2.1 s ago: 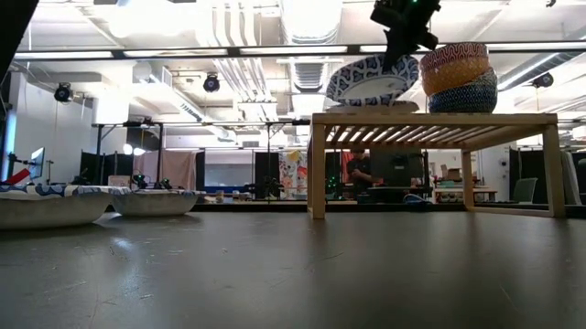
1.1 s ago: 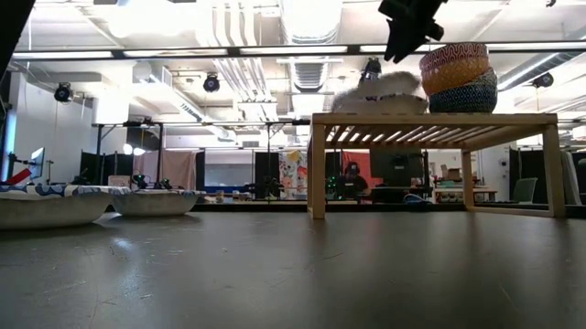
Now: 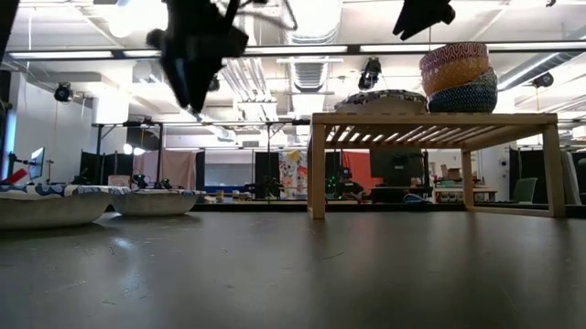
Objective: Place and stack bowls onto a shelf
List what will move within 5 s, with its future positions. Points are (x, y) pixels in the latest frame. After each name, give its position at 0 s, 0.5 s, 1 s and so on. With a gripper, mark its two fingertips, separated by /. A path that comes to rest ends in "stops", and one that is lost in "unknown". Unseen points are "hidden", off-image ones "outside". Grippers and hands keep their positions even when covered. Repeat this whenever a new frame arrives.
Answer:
blue-patterned white bowl: (154, 202) (154, 202) (154, 202) (144, 202) (190, 172) (256, 102) (310, 49) (351, 48) (369, 64) (372, 80) (371, 85)
left gripper: (184, 108)/(198, 113) (165, 166)/(182, 171) (167, 186)/(179, 190) (166, 196)/(172, 200) (210, 155)/(213, 160) (267, 81)/(268, 86) (312, 35)/(312, 40) (353, 38)/(352, 43) (373, 55)/(372, 59) (375, 68)/(375, 73) (375, 63)/(370, 68)
right gripper: (395, 35)/(403, 40) (391, 40)/(400, 46) (394, 43)/(403, 49) (396, 44)/(405, 49) (396, 44)/(404, 49) (393, 41)/(402, 45) (391, 35)/(400, 39) (397, 23)/(406, 29) (409, 15)/(418, 22) (418, 13)/(426, 20) (417, 15)/(425, 22)

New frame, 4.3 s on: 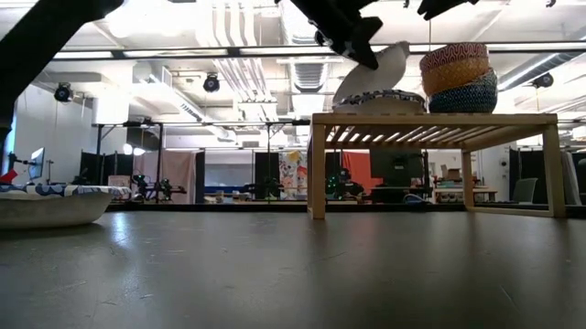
blue-patterned white bowl: (373, 76) (371, 87) (371, 83) (371, 85) (372, 87) (372, 90) (373, 94) stops
left gripper: (377, 65)/(376, 69) (373, 73)/(372, 79) (378, 48)/(368, 52) (379, 55)/(371, 59) (377, 60)/(372, 65) (358, 62)/(353, 67) (335, 63)/(328, 69) (271, 76)/(266, 82) (144, 105)/(150, 110) (65, 171)/(81, 180) (71, 200)/(78, 208)
right gripper: (418, 13)/(427, 20) (418, 14)/(426, 21) (416, 16)/(423, 24) (416, 18)/(424, 25) (417, 19)/(425, 26) (419, 20)/(426, 27) (420, 21)/(428, 28) (422, 21)/(429, 29) (424, 23)/(430, 29) (427, 25)/(435, 32) (428, 26)/(436, 34)

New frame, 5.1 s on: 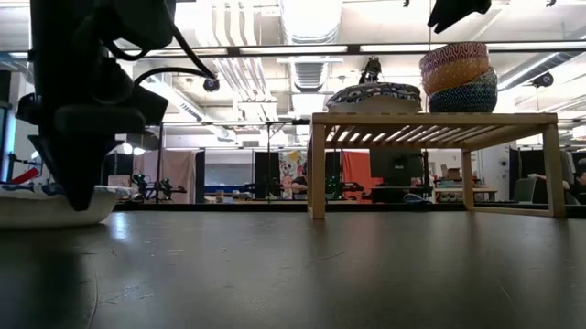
blue-patterned white bowl: (56, 207) (149, 136) (236, 75) (293, 54) (323, 54) (353, 55) (354, 69) (368, 80) stops
left gripper: (76, 203)/(81, 211) (165, 124)/(168, 130) (248, 56)/(250, 61) (306, 39)/(305, 44) (334, 41)/(333, 47) (363, 44)/(362, 49) (363, 62)/(362, 68) (364, 65)/(363, 70) (370, 62)/(368, 67) (375, 59)/(372, 63) (380, 59)/(377, 64)

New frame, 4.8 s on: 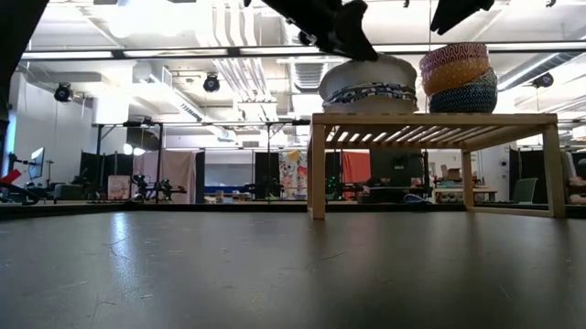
left gripper: (378, 57)/(375, 61) (382, 62)/(378, 68) (374, 64)/(366, 69) (343, 56)/(331, 60) (297, 55)/(287, 63) (239, 78)/(232, 87) (217, 111)/(209, 123) (185, 107)/(183, 120) (162, 100)/(164, 114) (154, 86)/(158, 103) (153, 79)/(157, 96)

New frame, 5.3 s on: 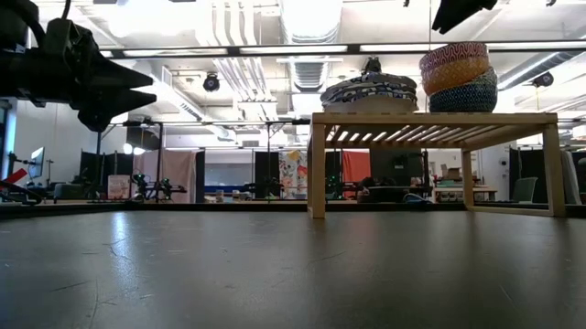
right gripper: (432, 28)/(441, 34) (406, 5)/(413, 14) outside outside outside outside (461, 28)/(478, 9) (460, 34)/(476, 16) (458, 38)/(474, 19) stops

